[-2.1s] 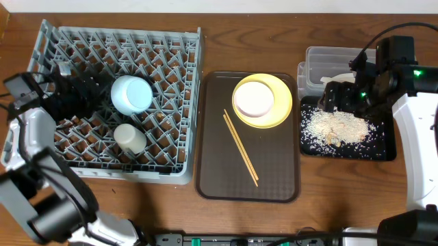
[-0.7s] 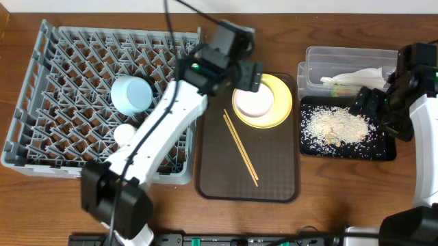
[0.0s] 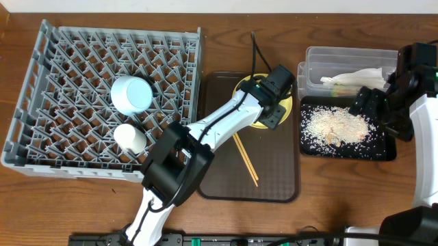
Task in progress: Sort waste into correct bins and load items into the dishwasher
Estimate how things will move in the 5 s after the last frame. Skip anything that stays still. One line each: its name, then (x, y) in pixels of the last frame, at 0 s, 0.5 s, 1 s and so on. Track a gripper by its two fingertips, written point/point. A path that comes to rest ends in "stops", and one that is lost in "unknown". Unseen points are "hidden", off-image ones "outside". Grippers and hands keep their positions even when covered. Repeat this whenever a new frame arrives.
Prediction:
small pink bowl: hidden hidden hidden hidden (192, 51) (181, 53) (169, 59) (163, 68) (159, 76) (157, 76) hidden
robot's left gripper: (260, 109)/(275, 119) (261, 115)/(269, 120) (265, 117)/(266, 118) (264, 101)/(265, 102) (219, 59)/(220, 59) (184, 44)/(185, 44) (168, 51)/(168, 50) (159, 52)/(160, 51) (145, 64)/(153, 51) (125, 53)/(141, 40) (153, 91)/(180, 82)

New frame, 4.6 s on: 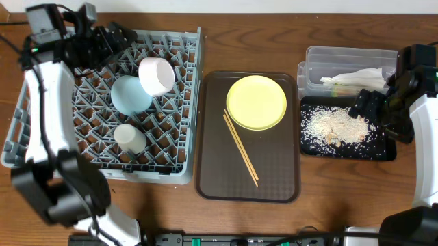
wooden chopstick: (240, 150) (240, 150) (240, 150) (240, 150) (240, 150) (240, 150) (240, 150) (236, 154) (228, 157) (224, 158) (221, 158)
robot's left gripper: (119, 47)/(136, 35) (165, 98)/(193, 92) (189, 118)/(220, 114) (212, 142)/(240, 137) (213, 146)/(240, 141) (215, 149)/(241, 143) (215, 151)/(241, 145) (211, 157)/(237, 152) (220, 156)/(228, 154) (223, 156)/(225, 155) (221, 155)/(224, 154)

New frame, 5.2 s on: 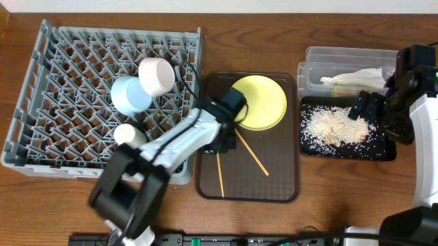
wooden chopstick: (218, 159) (221, 158) (221, 158) (221, 158) (220, 158) (220, 153) (206, 129) (193, 114) (178, 111) (180, 119) (180, 119)
robot's left gripper: (217, 147)/(219, 147) (198, 114)/(200, 114) (209, 132)/(222, 132) (213, 156)/(226, 156) (218, 153)/(227, 153) (223, 153)/(224, 153) (216, 130)/(218, 130) (186, 100)/(187, 100) (178, 101)/(181, 101) (178, 105)/(192, 105) (229, 122)/(254, 120)

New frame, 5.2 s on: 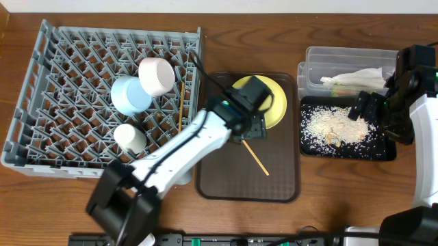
wooden chopstick: (245, 143) (244, 144) (242, 146) (237, 146) (225, 135) (207, 122) (188, 118) (180, 115) (180, 112) stops
robot's left gripper: (234, 131)/(259, 129) (233, 145)/(256, 142) (237, 148)/(247, 147) (238, 149)/(240, 149) (223, 141)/(224, 141) (200, 109)/(202, 109) (181, 95)/(183, 95) (173, 102)/(190, 105) (197, 73)/(223, 81) (253, 99)/(272, 115) (258, 122)/(274, 138)

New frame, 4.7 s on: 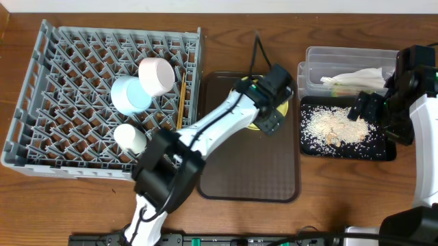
yellow plate: (258, 103) (258, 103) (247, 108) (237, 114) (224, 98) (205, 76) (196, 66) (192, 71) (190, 76) (188, 82) (188, 82)
robot's left gripper: (257, 112)/(274, 128) (258, 127)/(269, 138) (259, 135)/(261, 137) (257, 137)/(258, 138) (264, 113)/(265, 114) (224, 74)/(225, 74) (206, 60)/(207, 60) (202, 62)/(203, 62) (185, 68)/(194, 64) (158, 69)/(178, 64) (133, 88)/(163, 82)
robot's right gripper: (352, 119)/(389, 137) (352, 119)/(389, 137) (352, 119)/(389, 137) (352, 119)/(389, 137) (352, 119)/(389, 137) (352, 120)/(389, 137) (352, 120)/(389, 137) (352, 120)/(389, 137) (352, 120)/(389, 138) (352, 110)/(387, 128) (328, 72)/(363, 81)

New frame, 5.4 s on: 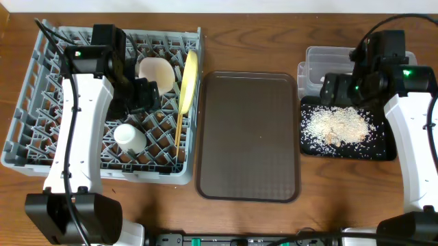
robot's left gripper: (127, 114)/(158, 108) (125, 129)/(157, 124) (115, 148)/(153, 144) (113, 149)/(152, 146) (113, 149)/(152, 146) (113, 149)/(152, 146) (113, 149)/(152, 146) (113, 149)/(152, 146) (113, 149)/(152, 146) (113, 149)/(152, 146) (116, 151)/(154, 149)
robot's right gripper: (322, 94)/(358, 101) (326, 109)/(363, 116) (340, 140)/(381, 146) (336, 162)/(377, 169) (338, 154)/(380, 160) (330, 138)/(371, 137) (326, 134)/(366, 131) (317, 142)/(356, 138) stops

